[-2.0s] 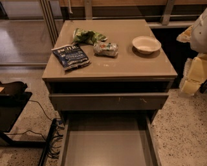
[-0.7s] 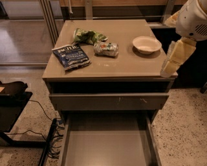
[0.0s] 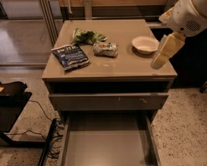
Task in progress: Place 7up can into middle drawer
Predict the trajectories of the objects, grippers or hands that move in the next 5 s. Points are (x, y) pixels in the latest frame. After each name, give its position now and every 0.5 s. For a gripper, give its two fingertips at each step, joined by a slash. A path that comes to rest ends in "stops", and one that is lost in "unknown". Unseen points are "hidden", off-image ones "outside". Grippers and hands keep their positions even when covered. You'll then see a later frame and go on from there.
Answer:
robot gripper with yellow fingers: (155, 67)/(160, 18) (145, 64)/(149, 18) (135, 62)/(138, 18) (127, 60)/(130, 21) (121, 59)/(123, 22) (115, 59)/(121, 24) (111, 59)/(120, 27) (106, 59)/(117, 28) (102, 59)/(115, 29) (100, 60)/(114, 32) (99, 62)/(113, 34)

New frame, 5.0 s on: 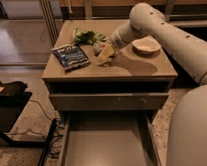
crumpled silver 7up can: (106, 49) (105, 50) (104, 49) (104, 49) (107, 48) (112, 48) (118, 52) (123, 66) (125, 85) (124, 88) (124, 99)
robot gripper with yellow fingers: (99, 62)/(113, 34) (100, 57)/(107, 41) (100, 54)/(105, 43) (101, 53)/(105, 43) (103, 52)/(108, 41) (108, 52)/(113, 41) (115, 57)/(120, 44) (120, 71)/(126, 56) (123, 89)/(129, 75) (121, 93)/(127, 79) (120, 104)/(126, 91)

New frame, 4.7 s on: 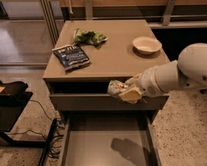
crumpled silver 7up can: (123, 92) (124, 103) (126, 112) (127, 117) (127, 120) (122, 123) (116, 127) (113, 131) (111, 134) (110, 137) (110, 137)
robot gripper with yellow fingers: (119, 96)/(125, 82) (121, 107)/(127, 95) (122, 116)/(129, 104) (124, 122)/(129, 111) (124, 125)/(130, 114) (119, 127)/(125, 117) (114, 131)/(119, 122) (111, 136)/(116, 126) (109, 139)/(114, 130) (108, 141)/(113, 132) (108, 141)/(113, 132)

